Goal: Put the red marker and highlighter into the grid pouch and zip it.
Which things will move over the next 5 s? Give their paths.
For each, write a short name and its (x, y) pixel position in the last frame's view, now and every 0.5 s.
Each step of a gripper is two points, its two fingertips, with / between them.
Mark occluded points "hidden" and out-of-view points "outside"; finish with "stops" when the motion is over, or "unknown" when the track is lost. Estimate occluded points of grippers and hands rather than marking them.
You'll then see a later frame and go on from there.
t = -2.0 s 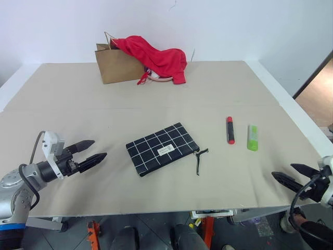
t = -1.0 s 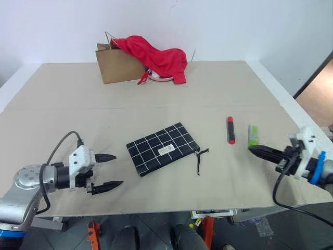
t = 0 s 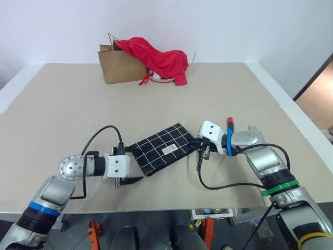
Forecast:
black grid zipper pouch: (163, 149) (163, 149) (163, 149) (162, 140) (160, 132) (159, 125) (161, 124) (161, 123) (154, 124) (159, 124) (162, 125)
left gripper: (142, 151)/(144, 177) (151, 146)/(156, 169) (156, 146)/(161, 171) (153, 142)/(157, 159) (151, 137)/(153, 146) (149, 133)/(150, 136) (151, 132)/(153, 135) (153, 132)/(154, 135) (153, 132)/(155, 135) (154, 134)/(155, 138) (155, 134)/(157, 137)
right gripper: (190, 141)/(188, 144) (189, 141)/(187, 143) (189, 141)/(187, 143) (199, 132)/(194, 137) (208, 122)/(200, 131) (214, 116)/(202, 124) (203, 114)/(192, 124) (190, 117)/(182, 125) (170, 129)/(169, 132) (179, 122)/(177, 124) (166, 130)/(165, 133)

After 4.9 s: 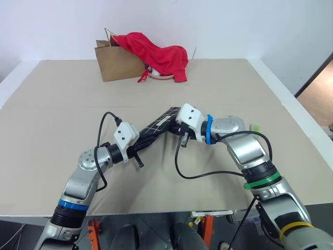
black grid zipper pouch: (161, 124) (167, 128) (168, 130) (173, 137) (174, 136) (168, 141) (168, 141) (166, 140) (168, 139) (167, 139) (165, 140)
green highlighter: (253, 138) (253, 138) hidden (253, 138) (253, 138) (253, 138) (251, 136) (236, 127) (220, 139) (209, 142) (178, 143)
left gripper: (155, 134)/(157, 137) (155, 133)/(157, 137) (155, 139)/(156, 142) (155, 142)/(156, 146) (155, 142)/(156, 146) (148, 148)/(150, 152) (147, 150)/(149, 153) (145, 151)/(147, 154) (147, 151)/(149, 154) stops
right gripper: (169, 127)/(168, 130) (156, 141)/(155, 145) (189, 130)/(184, 149) (262, 123)/(243, 131) (265, 128)/(249, 133) (258, 135)/(243, 137) (252, 133)/(245, 137) (236, 123)/(231, 133) (217, 134)/(215, 146) (207, 137)/(205, 148) (173, 138)/(171, 149)

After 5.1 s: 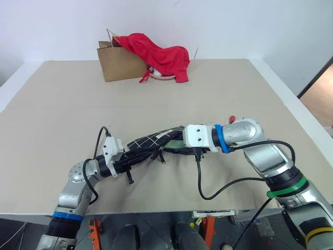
black grid zipper pouch: (164, 140) (163, 135) (168, 140) (169, 141) (169, 140) (169, 141) (169, 141) (164, 140) (162, 136) (166, 137) (166, 129)
red and black marker: (231, 130) (231, 130) (231, 130) (231, 130) (224, 109) (210, 125) (196, 140) hidden (169, 137) (171, 140) (170, 130)
green highlighter: (171, 143) hidden (184, 140) (185, 141) (184, 141) (184, 141) (183, 141) hidden (174, 131) (178, 137) (178, 126)
left gripper: (148, 151)/(150, 154) (149, 151)/(150, 154) (148, 151)/(150, 154) (148, 151)/(150, 154) (148, 152)/(150, 155) (149, 152)/(151, 155) (150, 152)/(151, 155) (150, 151)/(151, 155) (150, 151)/(151, 155) (150, 149)/(152, 153) (153, 136)/(155, 140)
right gripper: (165, 139)/(163, 149) (180, 124)/(181, 152) (233, 111)/(219, 127) (234, 130)/(222, 135) (229, 113)/(224, 117) (216, 125)/(213, 131) (203, 137)/(202, 145) (170, 140)/(169, 148) (183, 119)/(183, 142) (194, 139)/(193, 162) (176, 142)/(166, 157)

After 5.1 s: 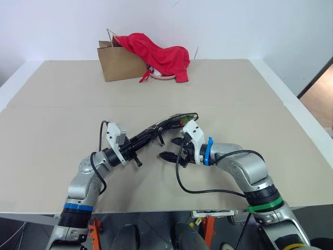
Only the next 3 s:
black grid zipper pouch: (165, 127) (166, 128) (166, 131) (169, 131) (173, 135) (185, 147) (184, 153)
left gripper: (154, 133)/(156, 136) (154, 134)/(156, 138) (154, 135)/(156, 139) (154, 140)/(156, 143) (157, 141)/(158, 144) (166, 151)/(167, 159) (165, 155)/(166, 172)
right gripper: (171, 141)/(159, 155) (171, 139)/(164, 148) (174, 139)/(172, 142) (218, 123)/(216, 126) (229, 136)/(220, 147) (251, 144)/(241, 159) (243, 147)/(233, 161)

